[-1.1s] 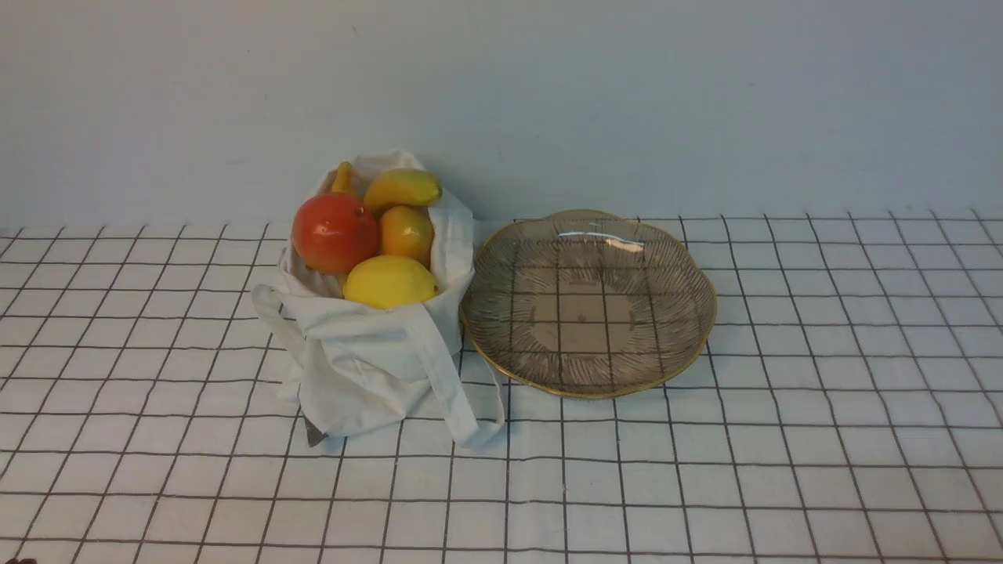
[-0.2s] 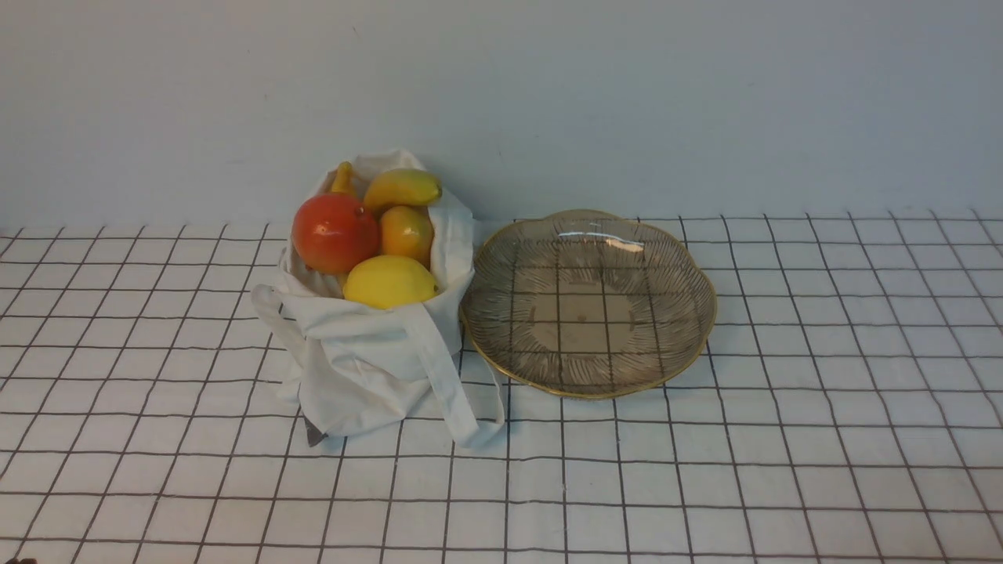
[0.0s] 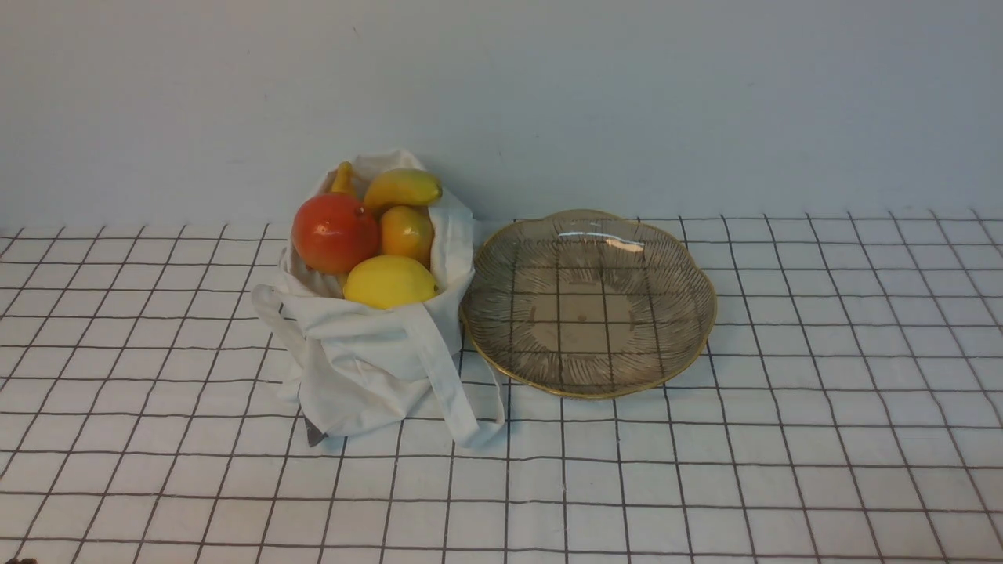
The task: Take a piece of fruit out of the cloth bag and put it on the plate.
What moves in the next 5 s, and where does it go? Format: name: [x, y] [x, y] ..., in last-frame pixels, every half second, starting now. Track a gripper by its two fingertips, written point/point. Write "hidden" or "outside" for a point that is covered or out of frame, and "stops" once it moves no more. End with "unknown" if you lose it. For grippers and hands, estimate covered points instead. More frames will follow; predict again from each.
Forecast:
red pomegranate: [335, 233] [335, 233] [335, 233] [335, 233] [335, 233] [335, 234] [337, 236] [341, 228] [419, 220] [571, 221] [614, 250]
robot's left gripper: outside outside outside [157, 540]/[157, 540] [194, 356]/[209, 353] [251, 220]/[325, 210] [296, 229]/[356, 219] [306, 232]/[350, 225] [282, 167]/[329, 161] [520, 193]/[568, 189] [584, 222]/[632, 218]

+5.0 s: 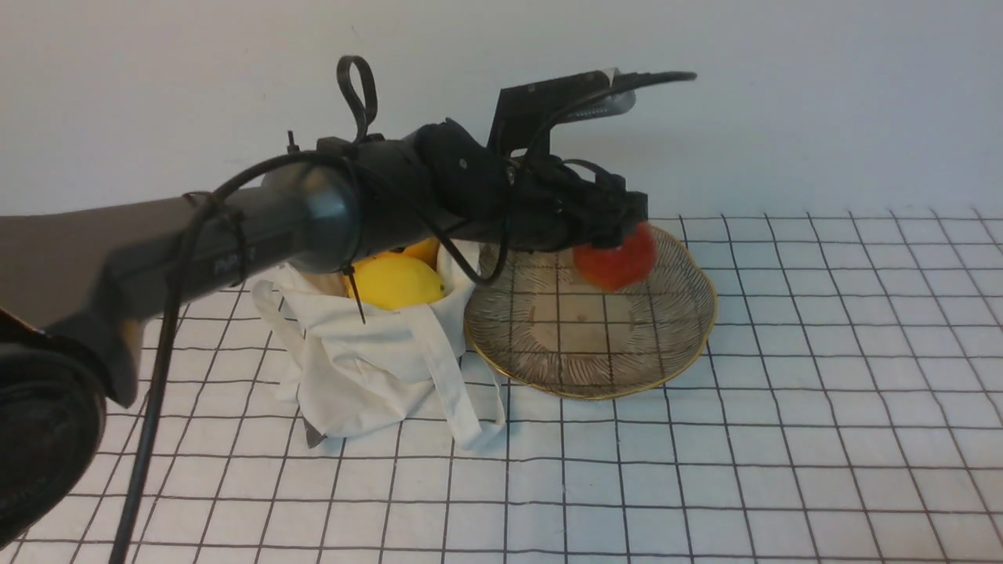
red pomegranate: [614, 252] [597, 281] [547, 293] [563, 292] [572, 291] stops
robot's left gripper: [582, 222]/[633, 219] [587, 227]/[635, 237] [351, 151]/[351, 151] [74, 300]/[74, 300] [65, 430]/[65, 430] [118, 495]/[118, 495] [37, 548]/[37, 548] outside stops

